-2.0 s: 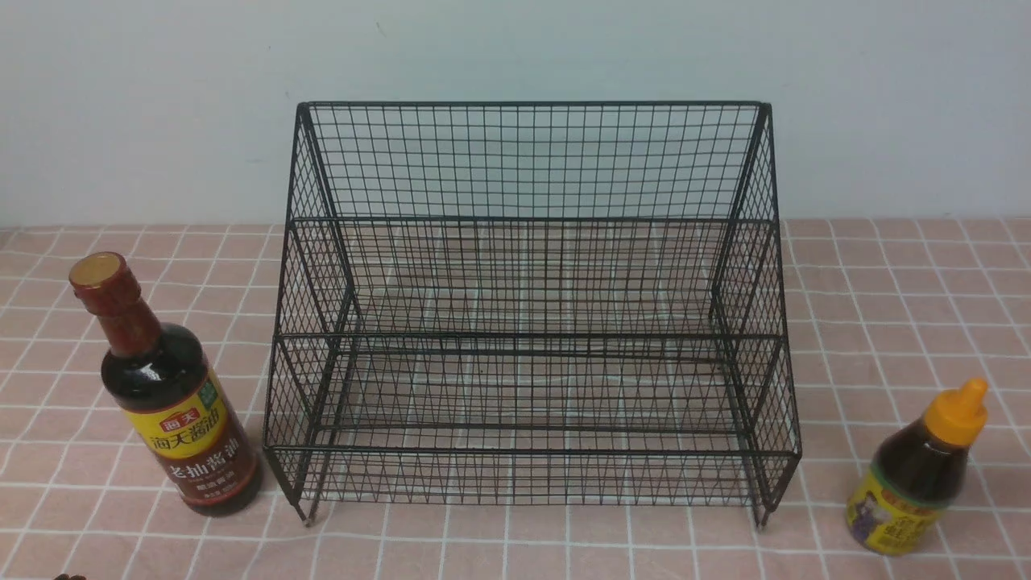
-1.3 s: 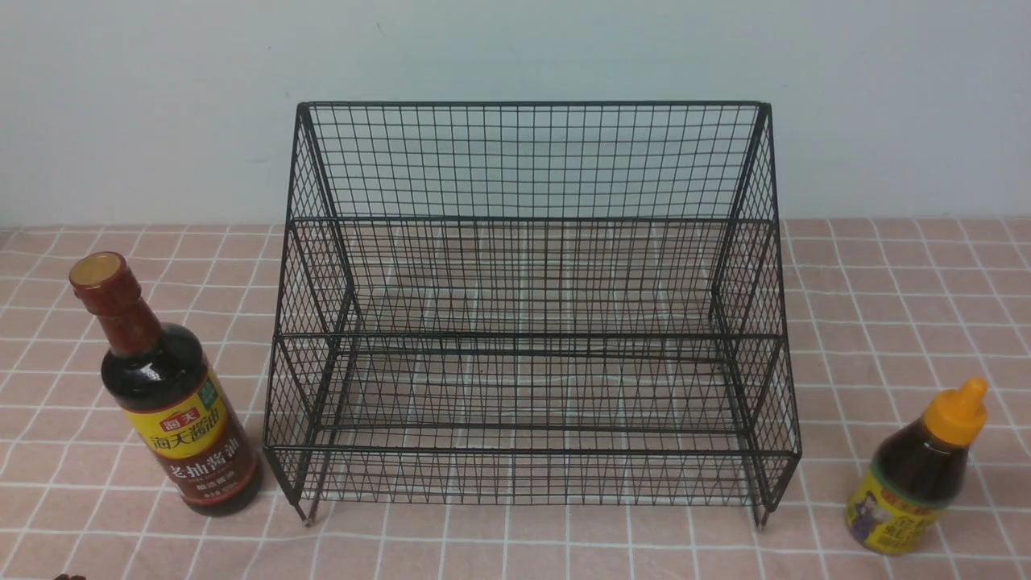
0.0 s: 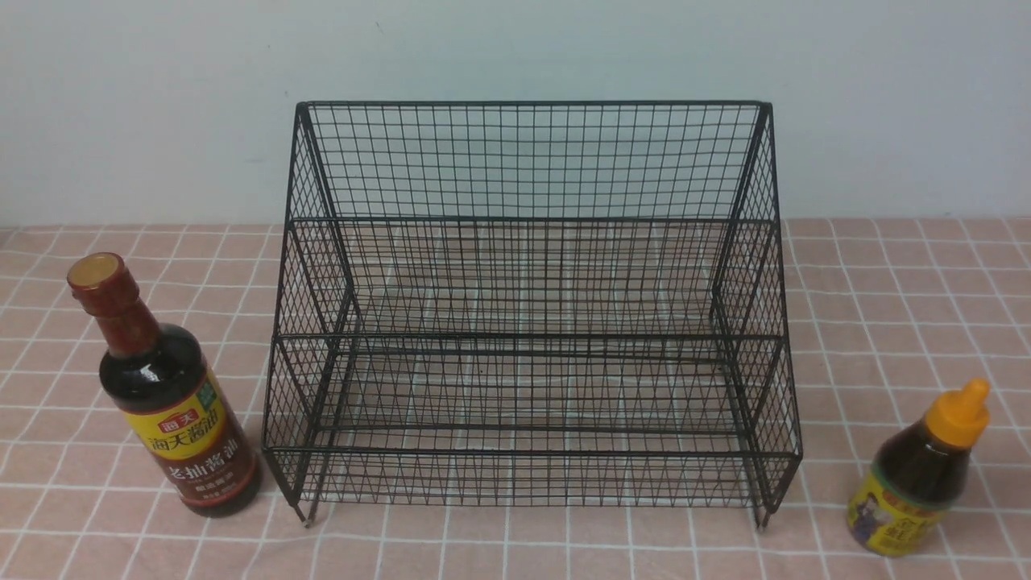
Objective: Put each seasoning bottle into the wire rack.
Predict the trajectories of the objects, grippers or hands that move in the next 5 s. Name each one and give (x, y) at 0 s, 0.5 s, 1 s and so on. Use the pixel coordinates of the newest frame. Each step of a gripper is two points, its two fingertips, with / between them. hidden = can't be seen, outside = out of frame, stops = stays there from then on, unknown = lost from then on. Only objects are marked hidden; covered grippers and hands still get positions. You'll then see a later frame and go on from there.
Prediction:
tall dark soy sauce bottle: (174, 404) (174, 404) (174, 404) (174, 404) (175, 404) (168, 396) (124, 333) (122, 202) (225, 158) (287, 192) (359, 292)
robot's left gripper: outside (142, 528)/(142, 528) (18, 278)/(18, 278) (18, 252)/(110, 269) (78, 283)/(173, 301) (128, 299)/(170, 306) (80, 208)/(126, 216) outside outside (257, 18)/(294, 18) (359, 163)/(387, 175)

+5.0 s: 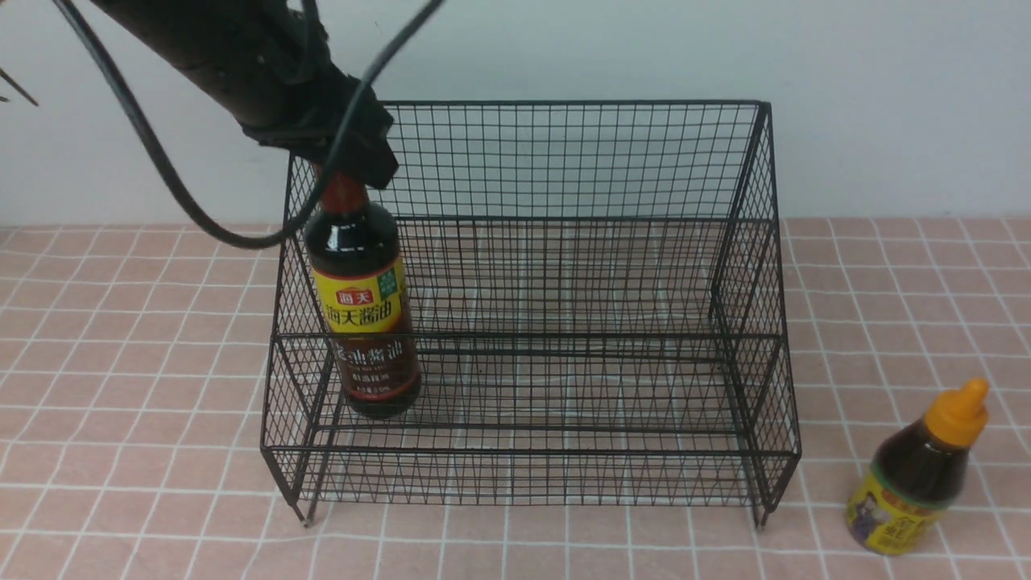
tall dark soy sauce bottle: (359, 292) (383, 300) (390, 296) stops
small sauce bottle with orange cap: (915, 474) (915, 474) (915, 474) (917, 474) (920, 432) (872, 272) (750, 347) (722, 391) (713, 407) stops
robot's left gripper: (359, 163)/(387, 175) (387, 182)/(417, 197) (280, 31)/(304, 39) outside outside outside outside outside outside outside outside
robot's right gripper: outside outside outside (939, 404)/(1017, 395) (947, 427)/(990, 422) (903, 160)/(948, 148) (749, 286)/(789, 266) (708, 333)/(745, 314) (697, 348)/(737, 330) (741, 162)/(808, 138) outside

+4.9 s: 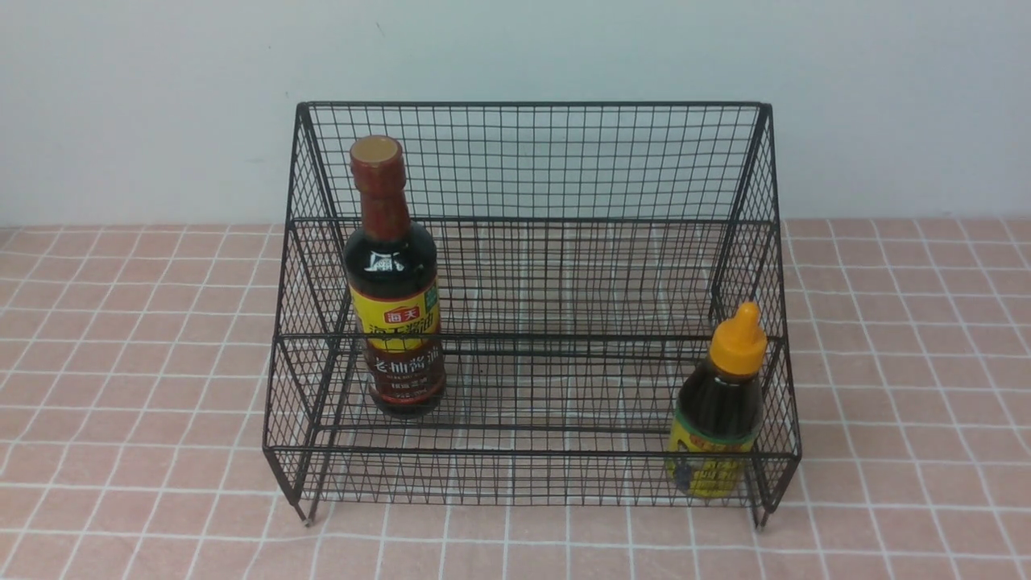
robot's left gripper: outside outside (60, 361)/(60, 361) (60, 361)/(60, 361) (30, 413)/(30, 413) outside stops

